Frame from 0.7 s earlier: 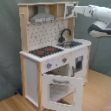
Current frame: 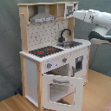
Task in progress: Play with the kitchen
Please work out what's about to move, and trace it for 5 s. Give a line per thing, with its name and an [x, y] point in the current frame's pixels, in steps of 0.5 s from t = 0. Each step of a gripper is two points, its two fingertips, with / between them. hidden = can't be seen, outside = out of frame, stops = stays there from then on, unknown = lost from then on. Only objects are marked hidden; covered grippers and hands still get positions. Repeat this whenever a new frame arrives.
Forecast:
gripper: [70, 11]/[73, 11] [67, 17]/[70, 16] [64, 23]/[68, 21] [63, 28]/[67, 27] [61, 34]/[65, 32] [61, 38]/[65, 37] [60, 44]/[65, 43] [59, 50]/[64, 50] [58, 58]/[63, 58] [57, 67]/[62, 67] [57, 74]/[61, 75]

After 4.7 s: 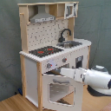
white oven door with window and gray handle: [62, 94] [62, 94] [62, 94] [62, 94] [62, 94] [62, 94] [62, 94] [62, 94] [62, 92] [61, 89] [59, 87]
gripper: [57, 70]/[61, 70] [57, 76]/[61, 77] [57, 82]/[61, 84] [58, 83]/[62, 87] [60, 82]/[64, 87] [65, 83]/[68, 89] [68, 84]/[71, 91] [69, 84]/[73, 92] [71, 82]/[74, 90] [72, 77]/[75, 85] [71, 71]/[73, 80]

